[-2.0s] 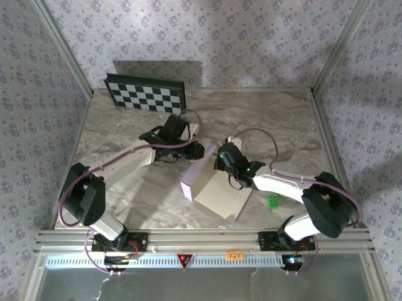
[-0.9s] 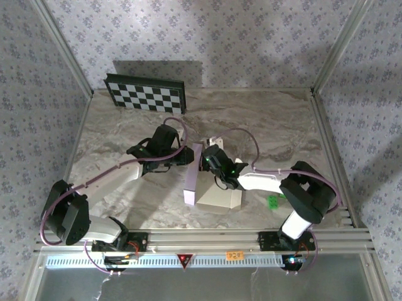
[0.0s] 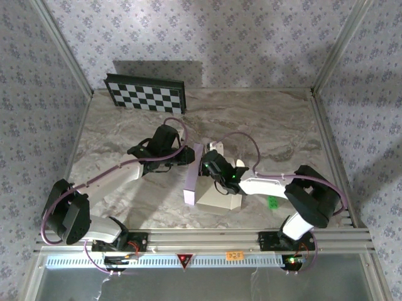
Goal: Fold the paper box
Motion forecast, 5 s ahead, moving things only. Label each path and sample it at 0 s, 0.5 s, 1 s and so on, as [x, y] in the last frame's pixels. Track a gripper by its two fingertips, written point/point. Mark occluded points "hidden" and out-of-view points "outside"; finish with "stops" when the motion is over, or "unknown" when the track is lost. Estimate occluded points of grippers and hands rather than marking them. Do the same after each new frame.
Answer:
lilac paper box: [209, 179] [208, 179] [207, 179] [207, 179] [205, 181] [201, 187] [197, 194] [196, 197] [196, 197] [197, 197] [199, 194]
robot's left gripper: [190, 157]/[193, 156] [187, 157]/[192, 156] [185, 145]/[198, 144] [184, 151]/[200, 148] [188, 151]/[199, 149] [188, 151]/[198, 151] [190, 157]/[198, 159] [192, 160]/[200, 163] [192, 159]/[200, 162] [190, 158]/[200, 161] [190, 157]/[197, 159]
robot's right gripper: [203, 161]/[203, 161] [201, 161]/[201, 161] [198, 163]/[199, 163] [198, 163]/[198, 163] [198, 164]/[200, 164] [205, 163]/[213, 162] [216, 166]/[223, 161] [201, 174]/[205, 165] [198, 172]/[200, 167] [199, 167]/[200, 165] [199, 163]/[199, 162]

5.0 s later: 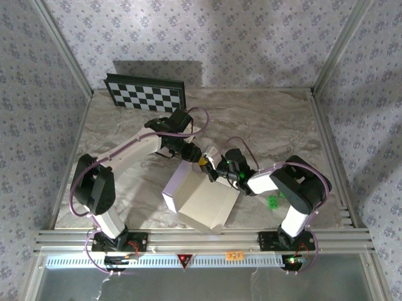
lilac paper box: [199, 194] [198, 192] [197, 190] [198, 187] [197, 186] [196, 187] [193, 186] [192, 184] [192, 182] [194, 179] [190, 178]
robot's left gripper: [190, 157]/[197, 159] [192, 157]/[199, 159] [190, 156]/[199, 158] [188, 153]/[200, 154] [187, 155]/[200, 156] [187, 153]/[199, 154] [185, 154]/[197, 155] [177, 150]/[190, 151] [169, 148]/[180, 147] [172, 147]/[181, 145] [172, 145]/[182, 143]
robot's right gripper: [199, 163]/[199, 162] [197, 164]/[200, 159] [197, 158]/[198, 157] [194, 151]/[195, 150] [193, 156]/[198, 151] [195, 163]/[200, 158] [196, 159]/[197, 158] [195, 159]/[199, 155] [193, 151]/[197, 147] [192, 147]/[196, 144] [192, 146]/[195, 143]

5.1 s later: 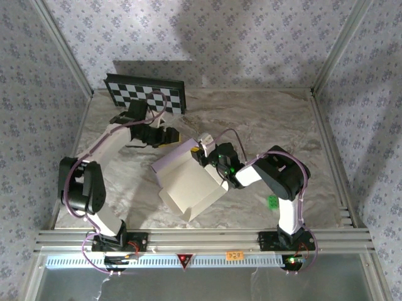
lilac paper box: [189, 178] [189, 178] [193, 179] [194, 179] [194, 178] [194, 178] [203, 177] [204, 178] [203, 178] [201, 178] [200, 177]
robot's left gripper: [170, 143]/[180, 140] [171, 147]/[178, 144] [180, 153]/[186, 151] [179, 155]/[185, 153] [180, 155]/[186, 153] [180, 154]/[185, 152] [181, 156]/[187, 155] [175, 156]/[184, 154] [178, 152]/[196, 154] [177, 158]/[191, 159] [172, 158]/[182, 157]
robot's right gripper: [191, 147]/[195, 144] [193, 151]/[197, 147] [194, 150]/[197, 147] [193, 149]/[197, 145] [195, 147]/[196, 146] [194, 146]/[195, 145] [194, 148]/[199, 144] [201, 156]/[207, 152] [224, 156]/[234, 153] [234, 167]/[246, 169] [229, 176]/[239, 180]

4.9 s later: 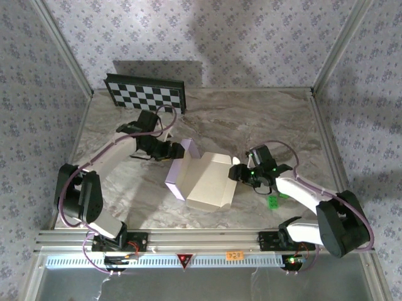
lilac paper box: [200, 177] [199, 175] [215, 164] [218, 165] [215, 165] [208, 164] [208, 163] [208, 162] [208, 162] [208, 160] [208, 157]
robot's left gripper: [173, 158]/[183, 157] [170, 158]/[180, 155] [157, 146]/[172, 144] [154, 147]/[169, 145] [140, 141]/[158, 139] [149, 140]/[163, 139] [162, 147]/[174, 149] [167, 151]/[177, 153] [172, 145]/[180, 147] [176, 144]/[179, 144] [179, 144]/[181, 144]
robot's right gripper: [230, 175]/[241, 179] [228, 174]/[230, 175] [239, 149]/[240, 149] [227, 151]/[227, 151] [206, 139]/[206, 138] [201, 134]/[203, 122] [228, 139]/[239, 130] [237, 152]/[249, 146] [234, 147]/[242, 142] [234, 145]/[237, 143] [235, 140]/[235, 140]

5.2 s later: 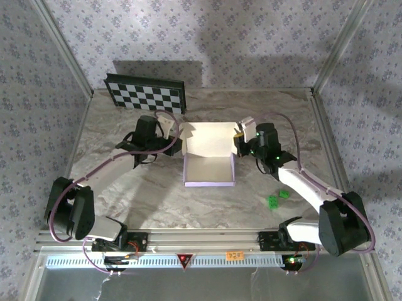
lilac paper box: [209, 156] [207, 144] [205, 132] [202, 130] [197, 140] [195, 142] [192, 144] stops
robot's left gripper: [181, 142]/[182, 143] [181, 132]/[181, 132] [180, 120]/[181, 120] [180, 121]/[180, 121] [178, 131]/[178, 131] [176, 144]/[177, 144] [152, 137]/[163, 137] [155, 132]/[168, 133] [164, 127]/[167, 127] [166, 130]/[167, 130] [165, 143]/[166, 143]
robot's right gripper: [235, 137]/[235, 137] [231, 126]/[231, 126] [226, 117]/[226, 117] [224, 119]/[224, 119] [221, 128]/[222, 128] [213, 137]/[213, 137] [213, 140]/[213, 140] [213, 139]/[213, 139] [213, 139]/[213, 139] [212, 139]/[212, 139] [206, 150]/[215, 148]

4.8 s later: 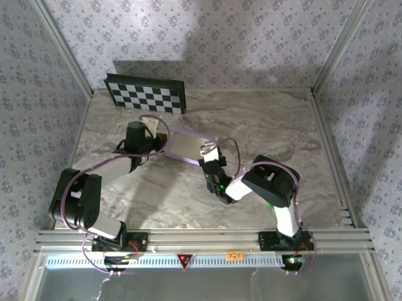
lilac paper box: [190, 146] [190, 147] [190, 148] [190, 149] [191, 150] [191, 152] stops
robot's left gripper: [165, 136]/[166, 136] [167, 149]/[167, 149] [161, 148]/[167, 149] [152, 135]/[163, 137] [158, 121]/[171, 122] [161, 142]/[173, 140] [161, 157]/[172, 155] [164, 157]/[172, 156] [166, 158]/[171, 157] [165, 158]/[171, 156] [164, 152]/[172, 150]
robot's right gripper: [209, 144]/[214, 144] [204, 160]/[216, 156] [206, 163]/[219, 159] [205, 145]/[219, 143] [208, 141]/[223, 141] [211, 143]/[226, 143] [213, 149]/[227, 150] [211, 154]/[224, 155] [211, 158]/[220, 159] [212, 158]/[216, 158] [209, 154]/[218, 154]

